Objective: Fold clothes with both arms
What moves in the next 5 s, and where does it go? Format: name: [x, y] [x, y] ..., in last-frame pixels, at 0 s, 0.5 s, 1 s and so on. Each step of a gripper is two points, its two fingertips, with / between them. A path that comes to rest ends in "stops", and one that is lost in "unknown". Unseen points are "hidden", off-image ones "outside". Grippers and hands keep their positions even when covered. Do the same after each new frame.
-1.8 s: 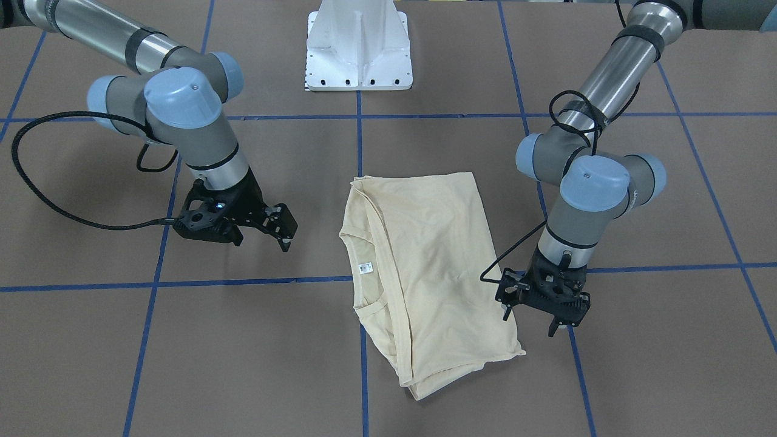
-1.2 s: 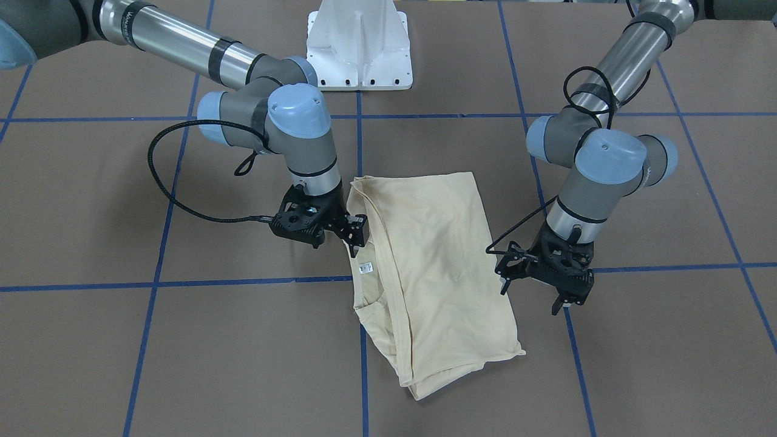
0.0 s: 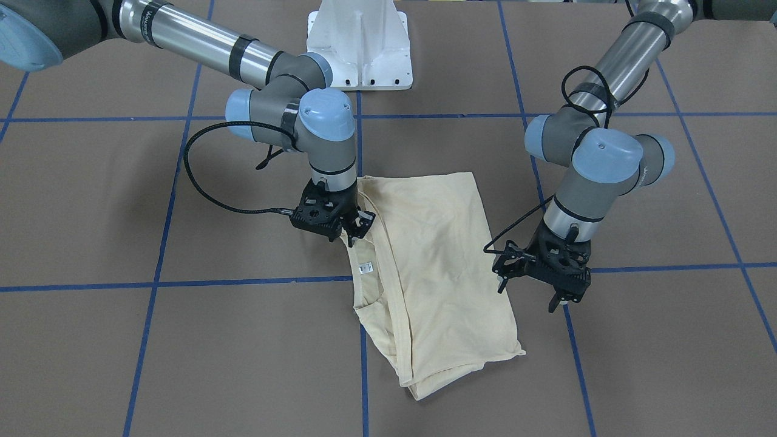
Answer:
cream T-shirt: [430, 279] [430, 279] [430, 279] [430, 279] [430, 279] [430, 279] [430, 279] [415, 269] [383, 248] [367, 237] [364, 234]
robot's right gripper: [351, 244]/[333, 239] [351, 243]/[334, 238] [352, 238]/[335, 233] [348, 230]/[339, 227] [348, 228]/[340, 225] [348, 226]/[337, 223] [345, 225]/[341, 224] [338, 220]/[338, 220] [300, 187]/[300, 187] [297, 158]/[297, 158] [310, 171]/[288, 168]

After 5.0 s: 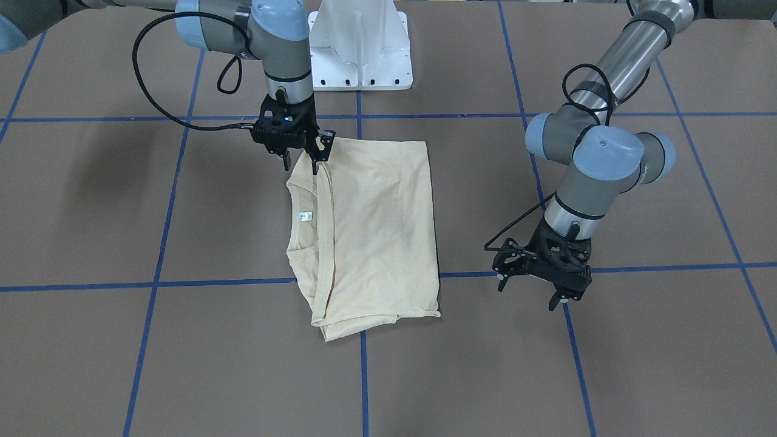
robot's left gripper: [548, 307]/[502, 289] [549, 306]/[503, 288] [549, 306]/[503, 288] [549, 306]/[503, 288] [549, 306]/[503, 288] [549, 306]/[503, 288] [546, 304]/[500, 286] [520, 277]/[477, 261] [466, 207]/[428, 194] [438, 169]/[402, 160] [431, 154]/[408, 150]
robot's right gripper: [314, 173]/[289, 169] [338, 178]/[298, 172] [334, 166]/[294, 163] [322, 166]/[282, 164] [293, 168]/[253, 165] [285, 164]/[243, 161] [289, 198]/[244, 196] [286, 211]/[242, 207] [308, 182]/[267, 177] [315, 168]/[274, 163] [315, 167]/[274, 162]

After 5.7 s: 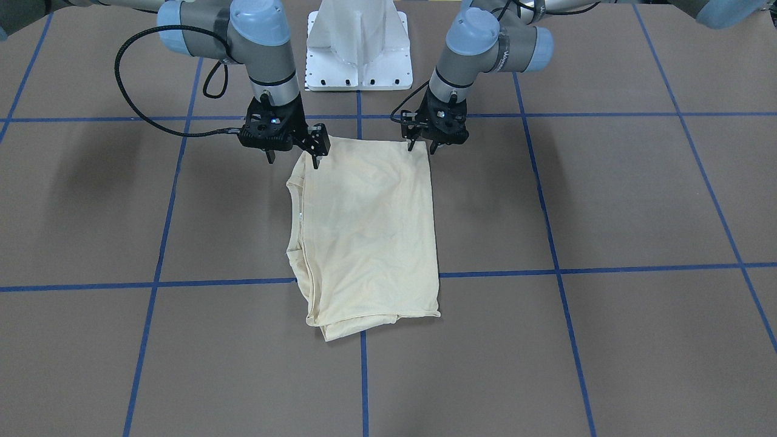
robot's left gripper: [431, 152]/[410, 149] [429, 152]/[409, 148] [430, 152]/[411, 149] [427, 151]/[411, 148] [422, 149]/[411, 147] [415, 146]/[414, 146] stops
robot's right gripper: [315, 167]/[274, 162] [315, 167]/[274, 162] [314, 167]/[273, 162] [314, 167]/[273, 162] [314, 166]/[273, 161] [317, 162]/[278, 156] [315, 159]/[281, 151] [315, 156]/[287, 151] [314, 156]/[294, 152] [312, 155]/[298, 153] [309, 154]/[306, 153]

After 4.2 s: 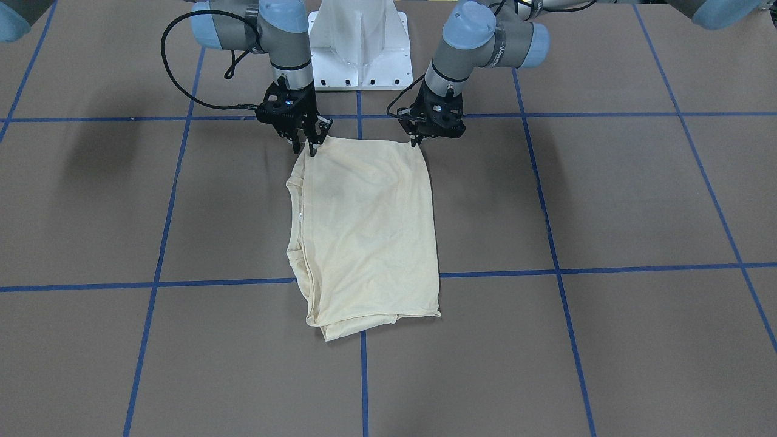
cream T-shirt: [364, 233] [364, 233] [364, 232] [364, 215] [363, 198] [363, 185] [365, 197] [367, 210] [368, 220] [368, 225] [369, 229]
robot's left gripper: [415, 145]/[414, 145] [415, 145]/[414, 145] [415, 145]/[414, 145] [405, 126]/[404, 126] [397, 72]/[396, 72] [408, 114]/[407, 114] [423, 158]/[423, 158] [420, 190]/[419, 189] [428, 209]/[427, 209] [431, 229]/[431, 229] [432, 231]/[431, 231]
robot's right gripper: [313, 155]/[298, 152] [311, 155]/[300, 153] [308, 153]/[307, 153] [311, 145]/[310, 145] [305, 91]/[304, 91] [305, 137]/[304, 137] [308, 173]/[307, 172] [318, 206]/[317, 206] [317, 232]/[316, 232] [311, 242]/[310, 241] [317, 248]/[316, 248]

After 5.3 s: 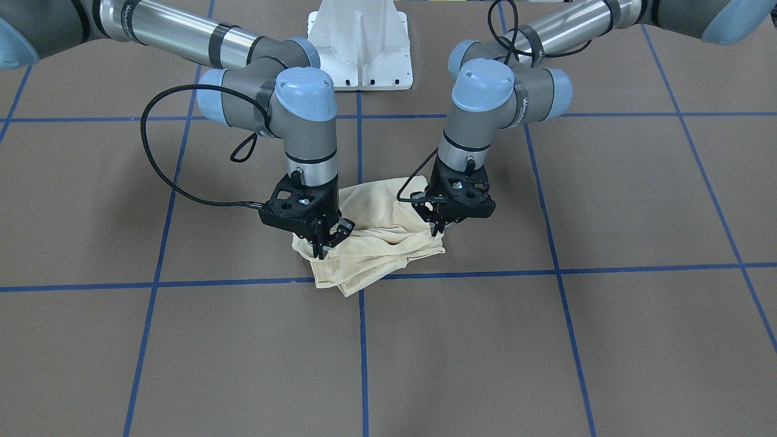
robot's left gripper: [437, 234]/[435, 234] [465, 241]/[432, 237] [512, 251]/[467, 236] [520, 252]/[474, 236] [519, 252]/[474, 236] [518, 250]/[472, 234] [518, 248]/[472, 232] [533, 245]/[486, 228] [631, 246]/[580, 226] [694, 232]/[643, 214] [744, 219]/[695, 202]
robot's right gripper: [321, 256]/[319, 256] [343, 264]/[309, 255] [364, 224]/[321, 214] [365, 220]/[322, 216] [370, 248]/[327, 247] [371, 293]/[326, 293] [373, 303]/[324, 303] [295, 284]/[243, 283] [137, 257]/[78, 262] outside outside

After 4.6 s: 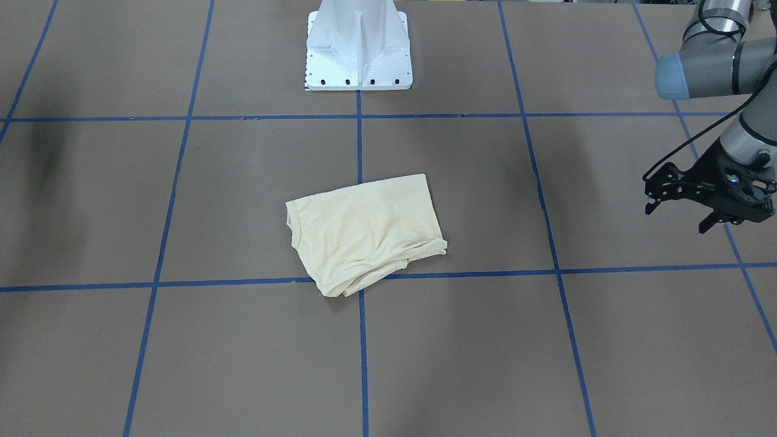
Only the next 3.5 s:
robot's left gripper: [699, 230]/[649, 212] [766, 215]/[715, 199] outside outside outside outside stops

